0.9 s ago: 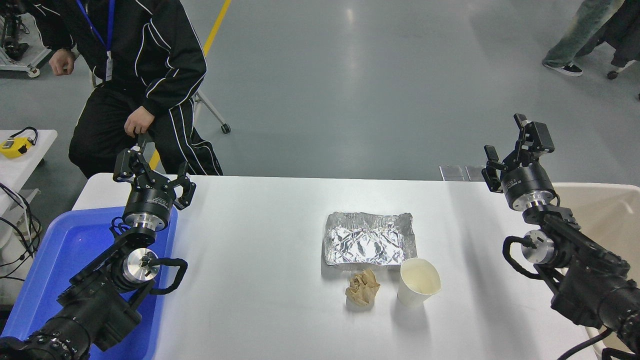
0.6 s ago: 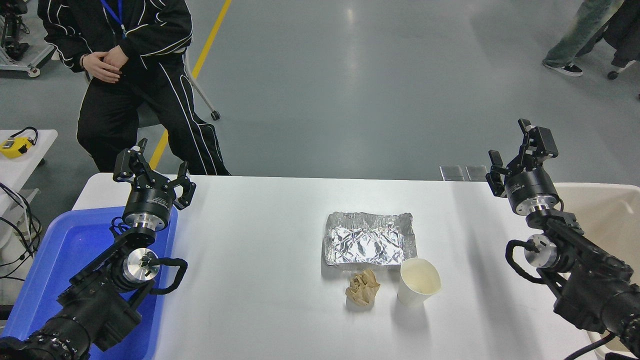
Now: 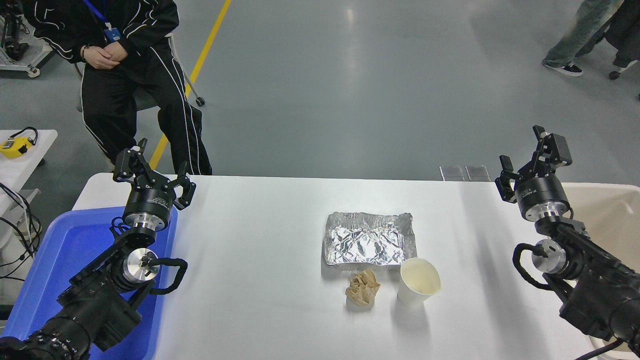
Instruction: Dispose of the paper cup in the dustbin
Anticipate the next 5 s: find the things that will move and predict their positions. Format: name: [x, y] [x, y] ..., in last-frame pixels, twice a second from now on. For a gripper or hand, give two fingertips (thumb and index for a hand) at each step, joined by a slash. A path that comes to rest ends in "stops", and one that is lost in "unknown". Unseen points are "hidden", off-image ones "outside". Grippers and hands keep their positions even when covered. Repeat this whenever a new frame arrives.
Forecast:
white paper cup: [419, 281] [419, 281] [419, 281] [419, 281] [419, 281] [420, 281] [426, 274] [436, 225] [481, 143] [602, 174] hidden
right gripper: [536, 127]/[503, 156] [530, 115]/[500, 148] [482, 94]/[498, 122] [442, 185]/[457, 198] [417, 254]/[430, 259] [419, 275]/[432, 281] [430, 268]/[443, 274] [442, 220]/[454, 226] [491, 144]/[500, 151] outside outside
seated person's left hand in the image: [112, 55]/[118, 64] [112, 58]/[119, 70] [120, 76]/[125, 84] [116, 74]/[122, 85] stops
seated person's right hand in the image: [104, 49]/[99, 60] [102, 53]/[99, 64] [110, 67]/[106, 78] stops
bystander's hand: outside outside outside outside outside outside outside outside [8, 61]/[4, 74] [15, 81]/[12, 95] [19, 104]/[14, 116]

